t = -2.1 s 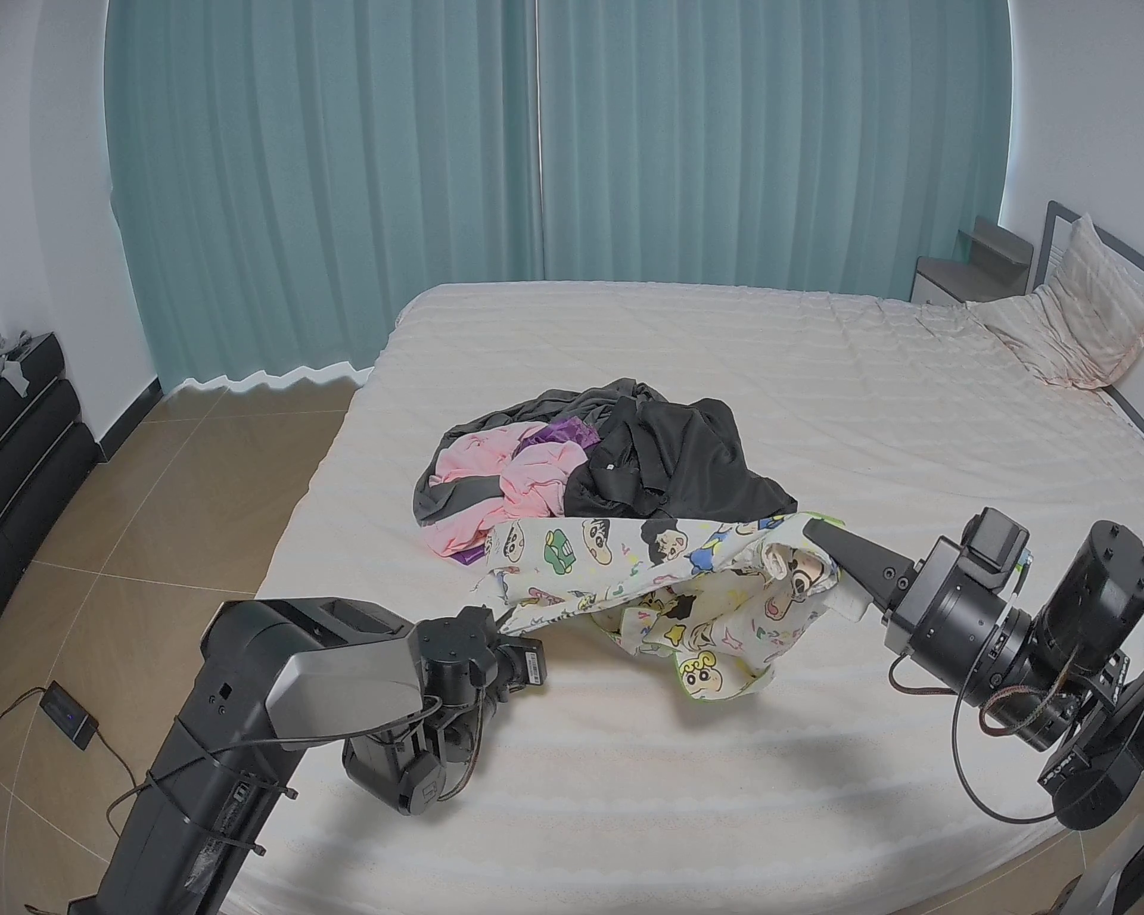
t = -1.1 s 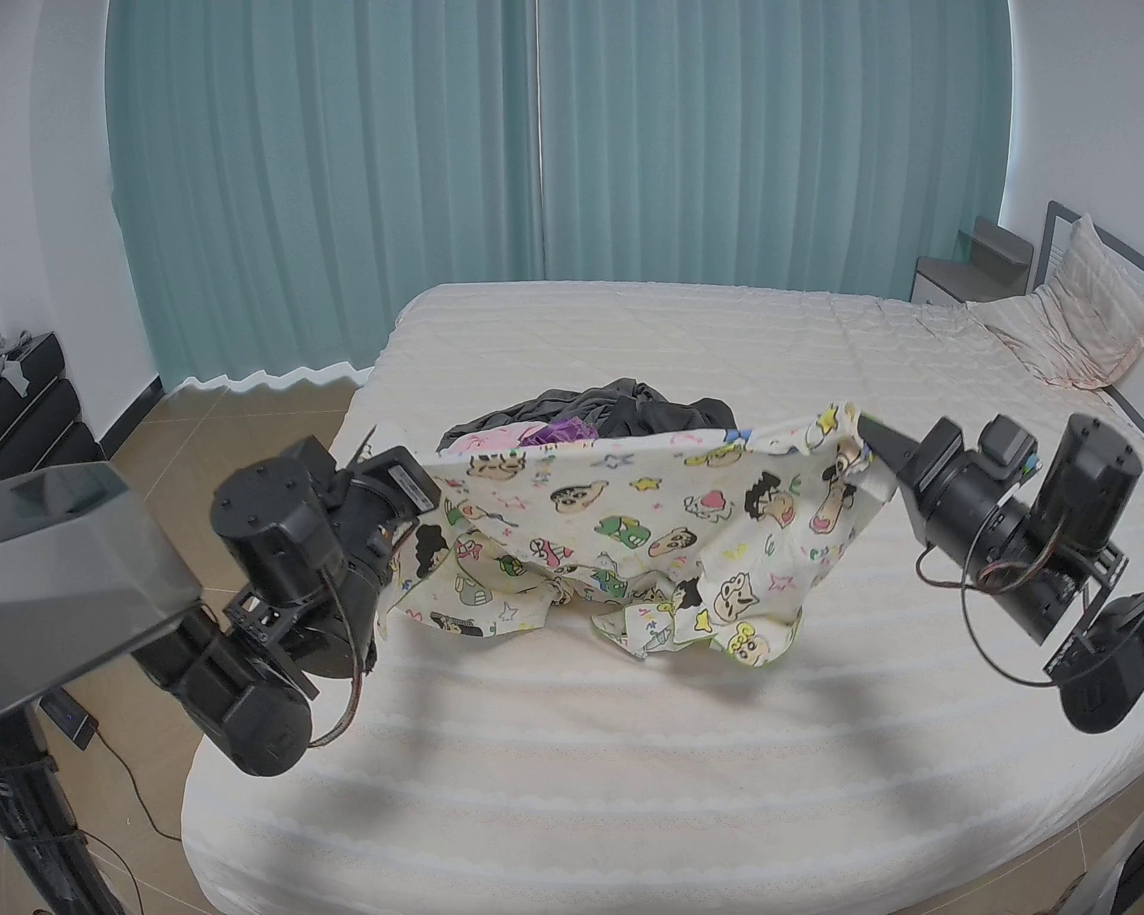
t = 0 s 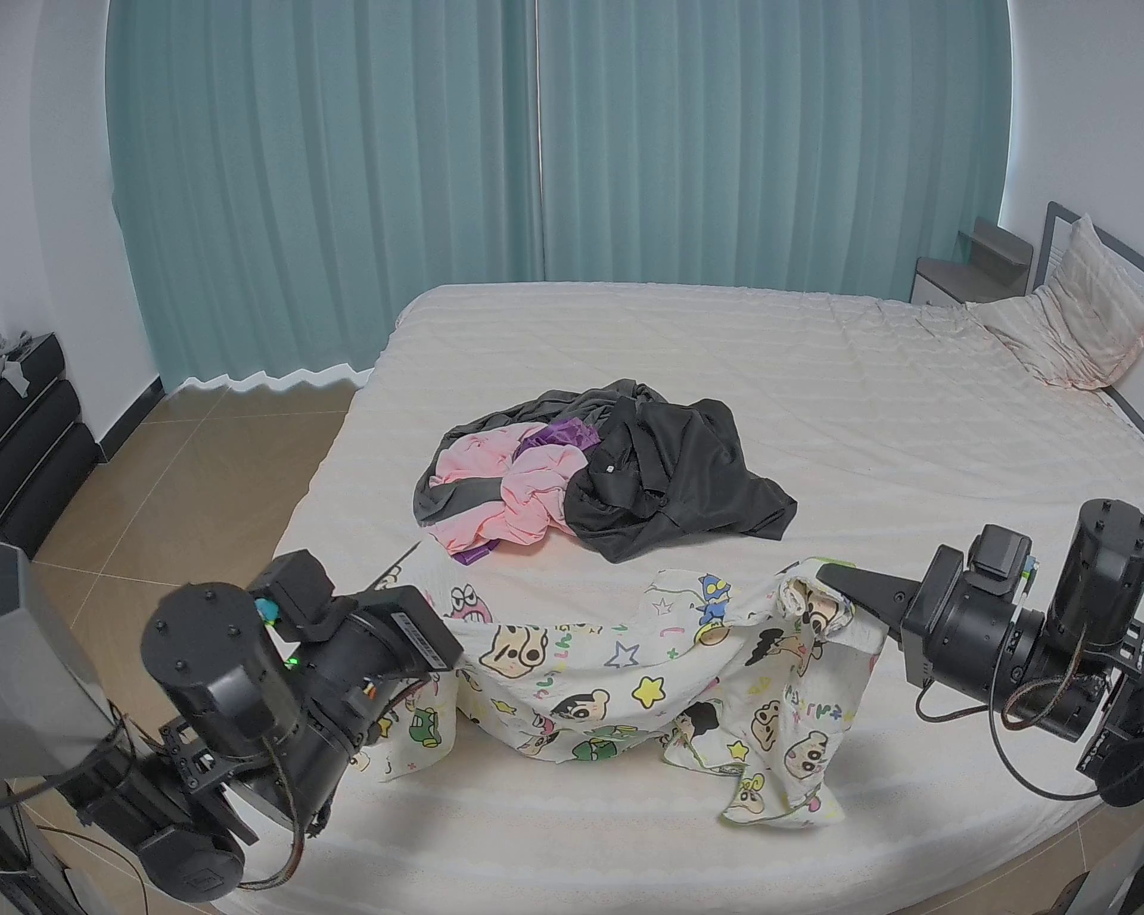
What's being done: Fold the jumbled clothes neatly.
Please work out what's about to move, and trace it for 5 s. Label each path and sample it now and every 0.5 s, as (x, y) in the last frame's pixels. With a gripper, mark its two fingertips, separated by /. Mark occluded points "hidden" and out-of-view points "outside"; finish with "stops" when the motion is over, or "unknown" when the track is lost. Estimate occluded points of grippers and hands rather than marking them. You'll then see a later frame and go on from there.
white cartoon-print pajama shirt: (626, 679) (634, 671) (642, 663) (647, 658) (642, 657) (630, 655) (627, 654) (634, 654) (638, 655) (640, 660) (643, 665)
robot's left gripper: (429, 548)/(434, 547) (466, 583)/(471, 582) (457, 578)/(462, 577) (465, 574)/(470, 573) (464, 571)/(469, 570) (467, 558)/(471, 556) (497, 527)/(502, 526) (504, 517)/(509, 516) stops
robot's right gripper: (824, 573)/(825, 577) (791, 618)/(793, 622) (792, 616)/(793, 619) (796, 604)/(797, 607) (808, 576)/(809, 580) (816, 568)/(817, 572) (823, 562)/(824, 566) (828, 560)/(829, 564) (843, 542)/(844, 546) stops

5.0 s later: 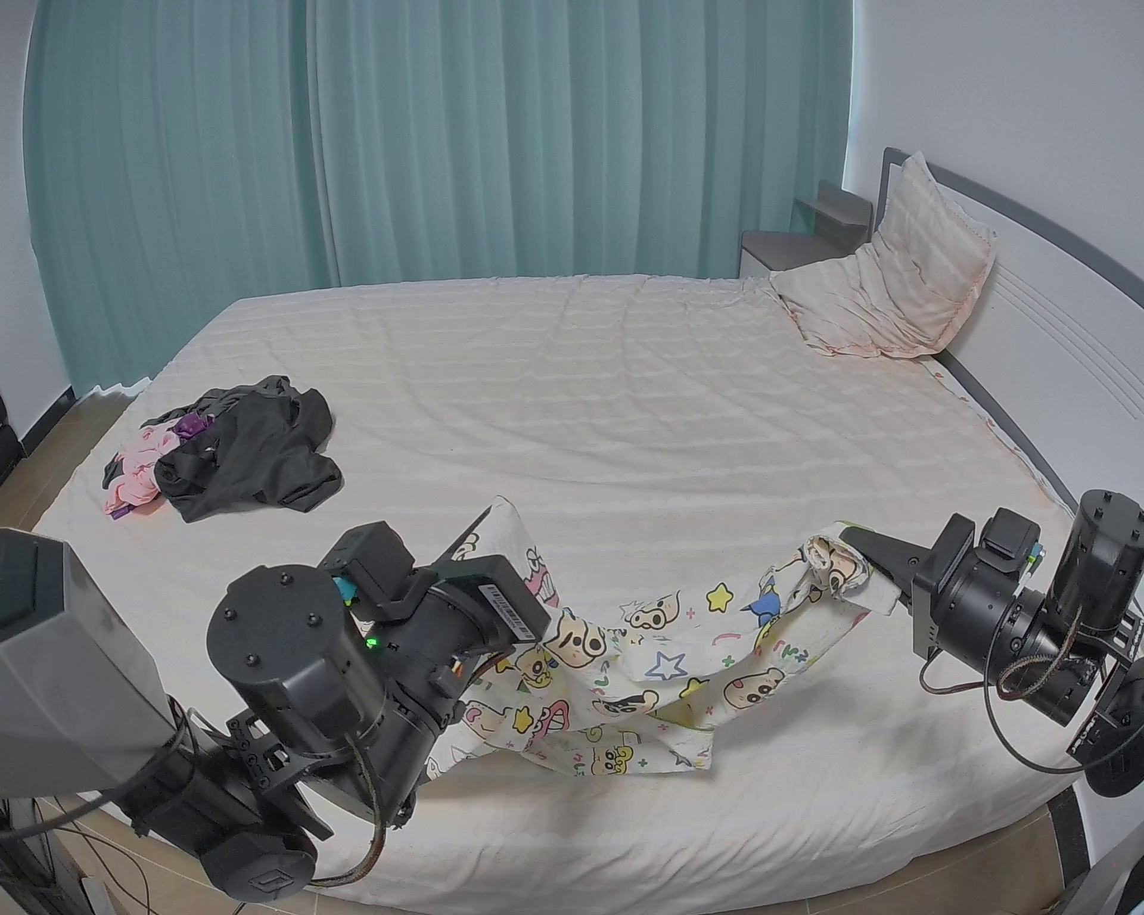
white cartoon-print pajama shirt: (643, 665) (647, 666) (652, 643) (652, 619) (658, 604) (674, 604) (664, 609) (650, 642) (637, 675) (629, 693) (627, 702)
robot's left gripper: (500, 511)/(505, 509) (496, 515)/(501, 514) (480, 505)/(486, 504) (345, 421)/(350, 420) (242, 384)/(246, 381) (338, 459)/(343, 458) (372, 435)/(377, 434) (413, 426)/(417, 425) (438, 503)/(442, 502) (443, 536)/(447, 535) (401, 542)/(468, 514)
robot's right gripper: (846, 536)/(847, 540) (847, 538)/(848, 542) (891, 508)/(892, 512) (1035, 446)/(1032, 450) (1087, 369)/(1084, 373) (984, 358)/(984, 363) (926, 330)/(927, 334) (889, 352)/(891, 356) (827, 420)/(830, 423) (787, 472)/(789, 475) (766, 437)/(800, 494)

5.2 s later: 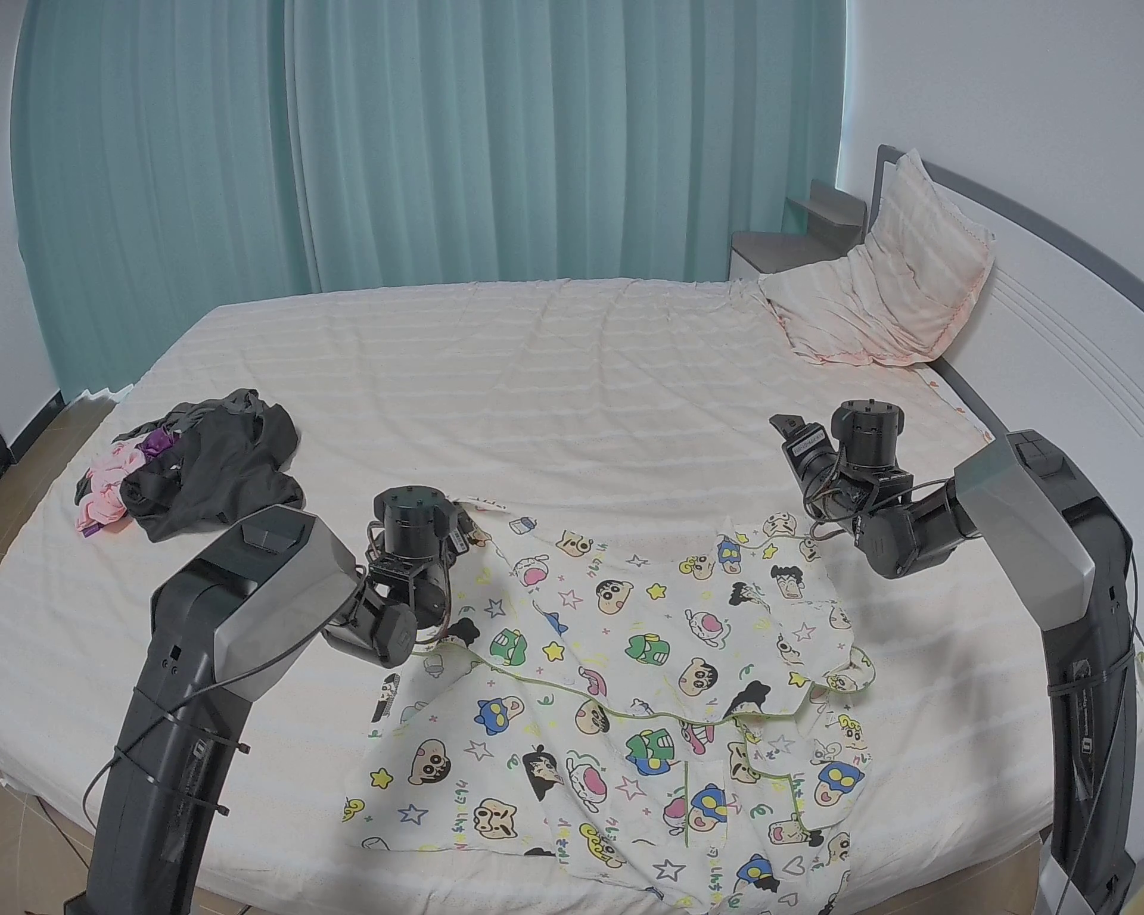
robot's left gripper: (383, 536)/(449, 506) (351, 505)/(416, 472) (323, 536)/(387, 494) (359, 640)/(430, 593) stops
robot's right gripper: (778, 424)/(805, 486) (799, 489)/(838, 543) (842, 548)/(889, 594) (871, 625)/(915, 672) (836, 645)/(881, 690) (857, 663)/(860, 665) (831, 601)/(833, 603) (803, 603)/(805, 605) (791, 562)/(845, 606) (762, 593)/(822, 634) (672, 659)/(744, 681)

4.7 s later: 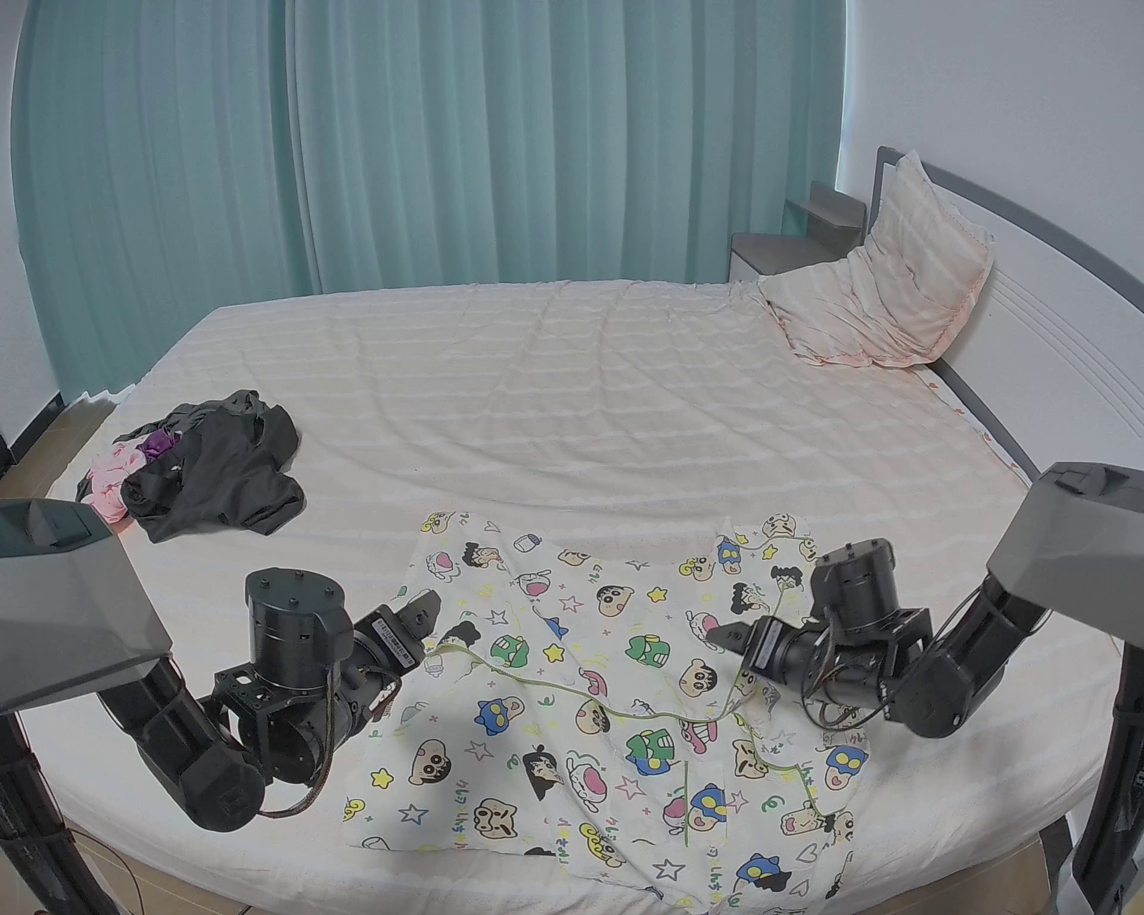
robot's right gripper: (715, 633)/(782, 666) (653, 648)/(724, 669) (683, 641)/(754, 666) (798, 625)/(858, 658) (840, 662)/(898, 684) (817, 679)/(861, 693) (866, 662)/(869, 664) (917, 635)/(919, 637) (852, 639)/(899, 667) (826, 656)/(875, 679) (855, 673)/(857, 674)

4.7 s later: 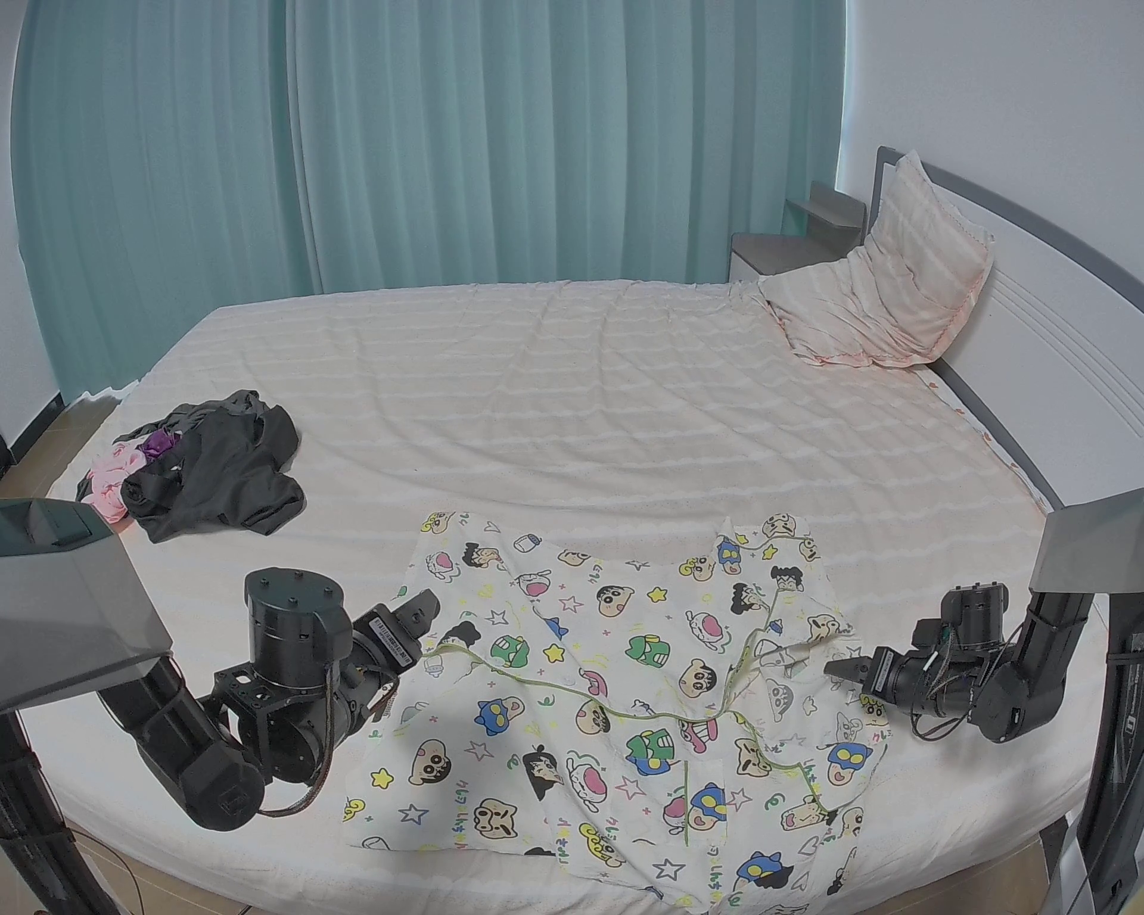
white cartoon-print pajama shirt: (629, 706) (639, 704) (650, 702) (661, 702) (661, 702) (661, 702) (661, 714) (661, 729) stops
robot's left gripper: (353, 645)/(426, 597) (354, 646)/(427, 598) (356, 648)/(430, 600) (363, 654)/(438, 607) (366, 703)/(443, 660) (368, 709)/(440, 661) (368, 683)/(428, 624) (373, 690)/(434, 632) stops
robot's right gripper: (828, 666)/(865, 685) (878, 659)/(880, 660) (927, 649)/(929, 650) (942, 640)/(952, 646) (929, 610)/(971, 648) (872, 579)/(915, 627) (824, 548)/(871, 592) (795, 558)/(845, 593) (794, 567)/(815, 582) (834, 534)/(836, 536) (853, 496)/(879, 520)

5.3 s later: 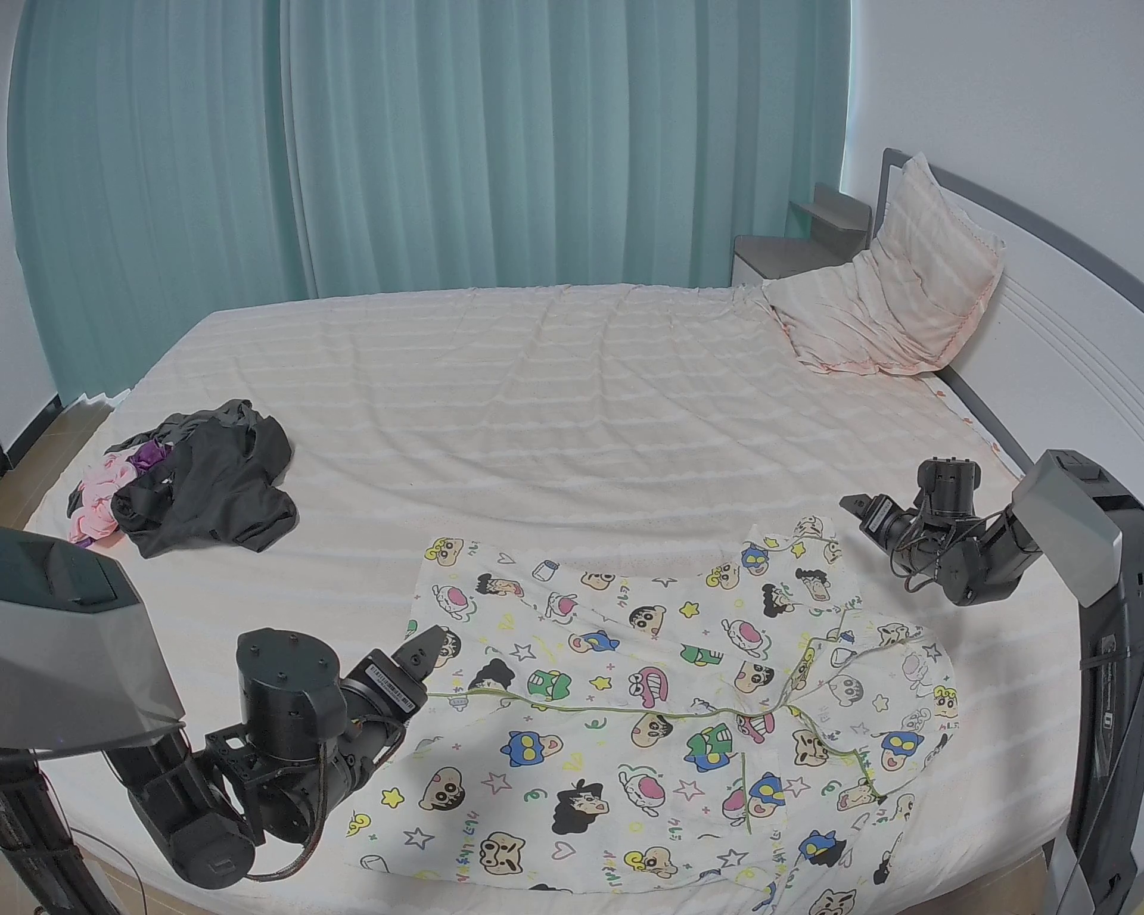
white cartoon-print pajama shirt: (665, 724) (663, 701) (656, 653) (651, 634) (651, 633) (648, 633) (664, 635) (686, 637) stops
robot's left gripper: (375, 691)/(436, 633) (374, 704)/(436, 648) (365, 776)/(433, 729) (350, 793)/(413, 747) (361, 784)/(422, 738) (344, 755)/(399, 703) (335, 754)/(390, 702) (373, 715)/(433, 673) (414, 632)/(478, 590) (443, 638)/(507, 602) (451, 659)/(519, 638)
robot's right gripper: (845, 505)/(888, 545) (868, 555)/(912, 601) (890, 655)/(932, 700) (875, 692)/(920, 735) (864, 699)/(914, 739) (843, 708)/(896, 746) (839, 710)/(893, 747) (833, 709)/(887, 747) stops

